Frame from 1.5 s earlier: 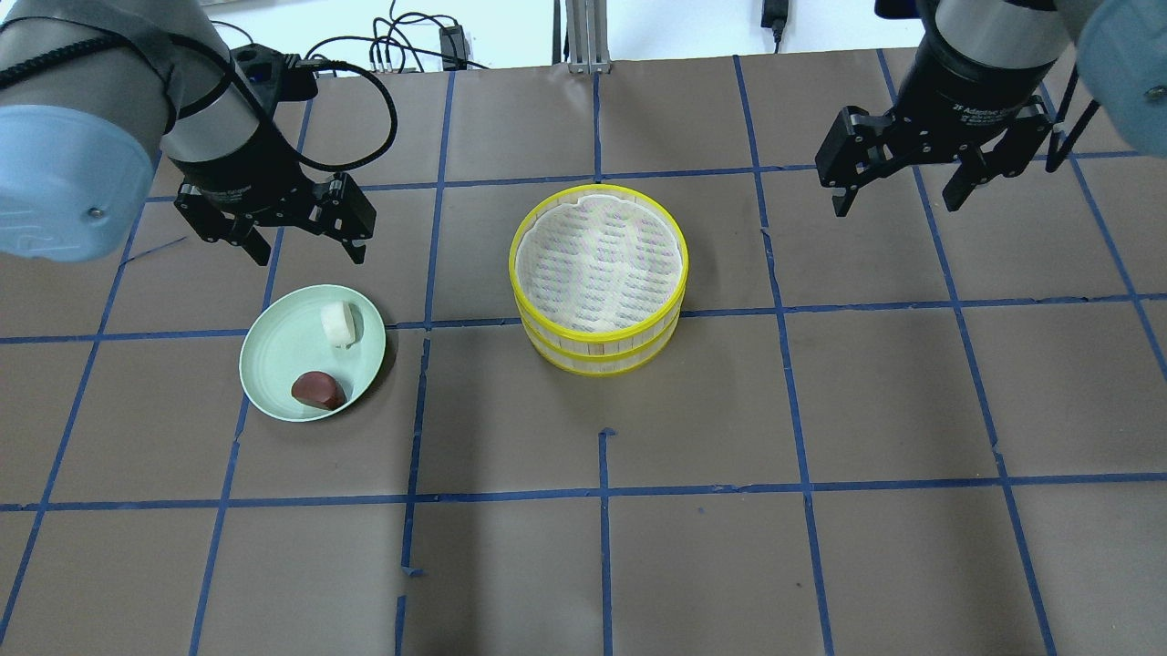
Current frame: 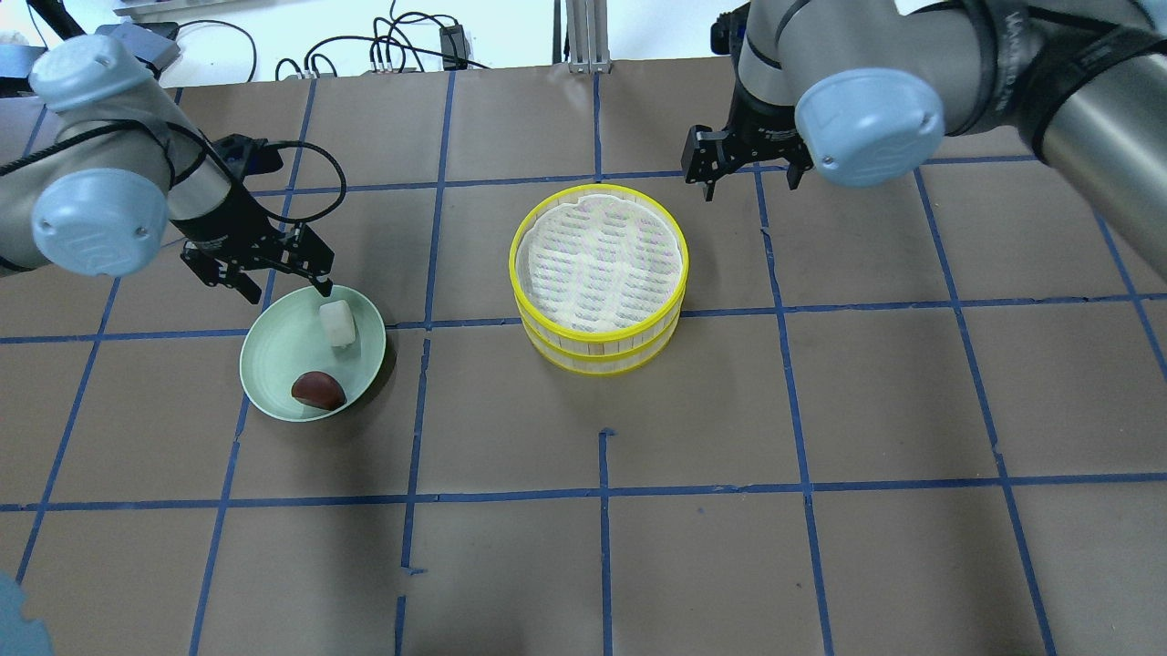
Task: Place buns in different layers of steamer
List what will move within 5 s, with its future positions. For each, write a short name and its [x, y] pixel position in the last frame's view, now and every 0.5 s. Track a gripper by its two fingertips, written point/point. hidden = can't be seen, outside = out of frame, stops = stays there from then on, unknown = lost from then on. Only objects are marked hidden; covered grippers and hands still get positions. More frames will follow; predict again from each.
white bun: [337, 324] [339, 324] [341, 324] [341, 324] [341, 324] [339, 327] [337, 326] [355, 283] [431, 268] [517, 258] [593, 250]
brown bun: [317, 390] [331, 389] [344, 388] stops
yellow steamer layer with cloth liner: [598, 268] [598, 268] [598, 268] [599, 268] [600, 263] [619, 236] [718, 197] [792, 182] [807, 182] stops
robot's left gripper: [261, 300]/[327, 293] [302, 316]/[360, 304] [318, 313]/[354, 306] [317, 300]/[349, 294] [322, 309]/[357, 303] [325, 321]/[357, 316] [331, 322]/[340, 321] [343, 274]/[346, 274] [472, 261]/[476, 260] [590, 260]/[594, 259] [570, 243]/[619, 235]
robot's right gripper: [711, 194]/[788, 185] [662, 220]/[733, 217] [665, 244]/[711, 243] [680, 258]/[694, 258] [684, 259]/[691, 259] [695, 234]/[702, 234] [807, 187]/[814, 186] [886, 166]/[893, 166] [913, 166]/[920, 165] stops

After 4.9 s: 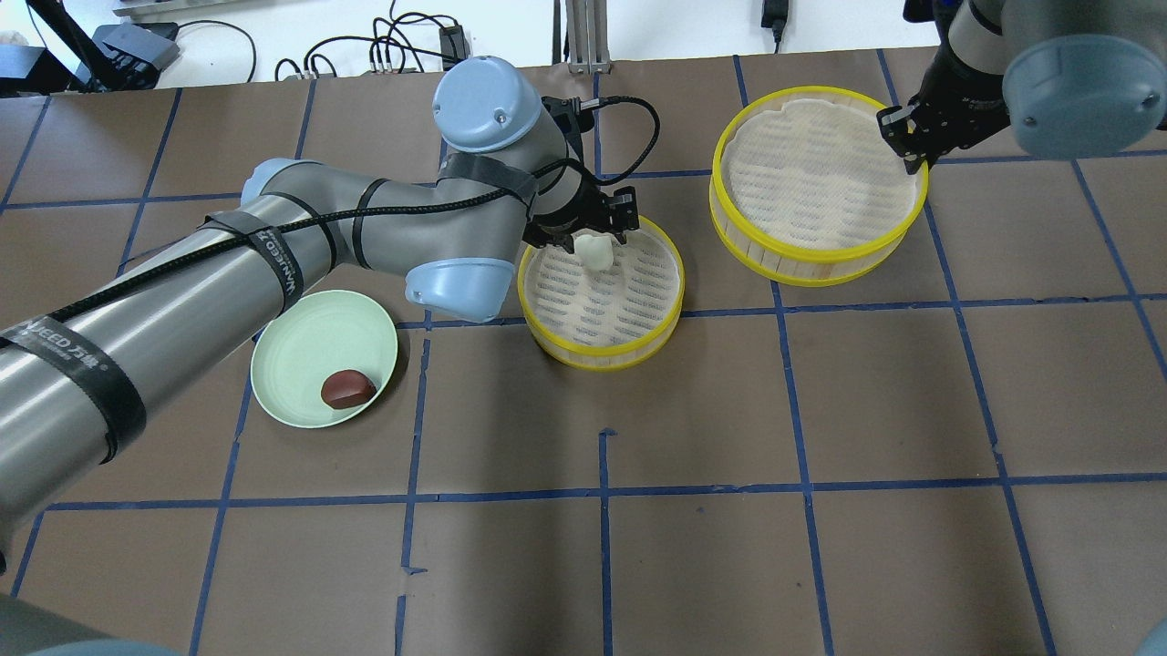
brown bun: [346, 388] [346, 388] [346, 388] [346, 388] [346, 388] [346, 388] [346, 388] [344, 381] [337, 361] [315, 276] [395, 234]
yellow steamer layer with cloth liner: [817, 184] [750, 205] [684, 226] [618, 247] [608, 255] [600, 258] stops
robot's left gripper: [577, 246]/[618, 238] [493, 225]/[556, 227] [361, 281]/[426, 284] [295, 338]/[362, 339] [295, 359]/[362, 357] [305, 362]/[371, 359] [309, 380]/[374, 377] [322, 393]/[367, 391] [333, 365]/[347, 365] [311, 278]/[322, 278] [386, 233]/[395, 234]
robot's right gripper: [912, 167]/[920, 166] [899, 170]/[906, 170] [809, 189]/[816, 189] [708, 240]/[715, 240] [687, 257]/[694, 257] [687, 255]/[693, 255] [684, 257]/[691, 257] [685, 261]/[693, 261] [676, 250]/[708, 251] [731, 181]/[800, 184] [804, 135]/[890, 137]

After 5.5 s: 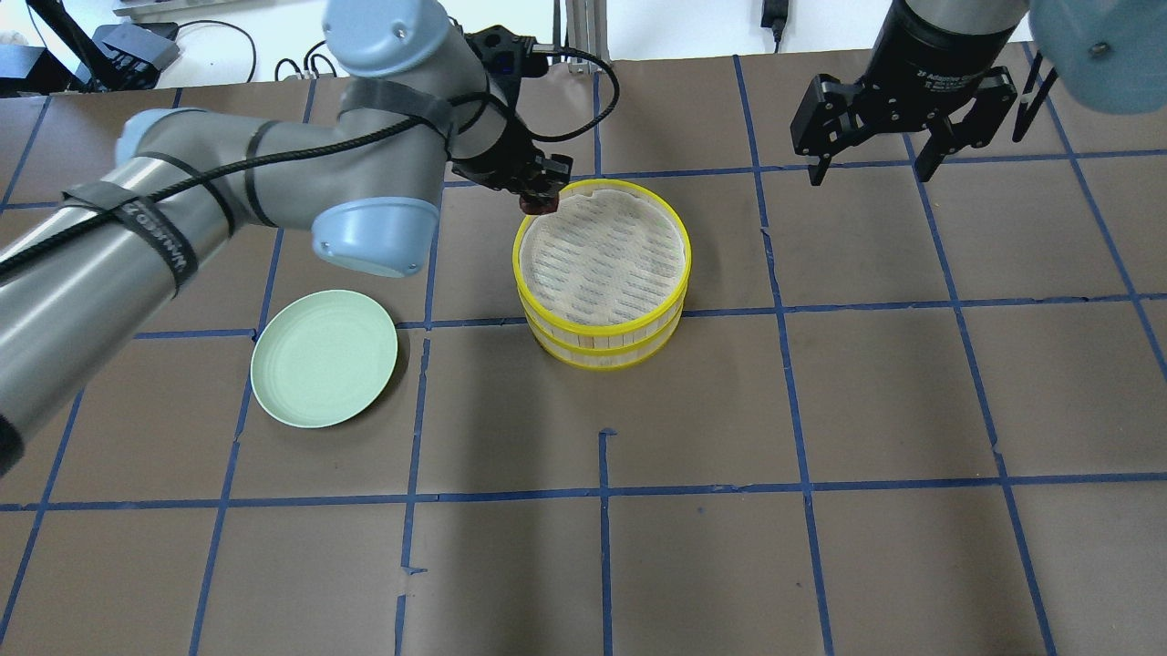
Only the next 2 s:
brown bun: [540, 199] [590, 209] [650, 235] [662, 241] [662, 241]
robot's left gripper: [535, 197]/[543, 198] [563, 200]/[596, 204] [544, 187]/[611, 196] [489, 168]/[559, 184] [303, 202]/[384, 211]
robot's right gripper: [815, 178]/[914, 176] [820, 199]/[919, 194] [831, 189]/[931, 184] [840, 181]/[942, 175] [852, 176]/[957, 168]

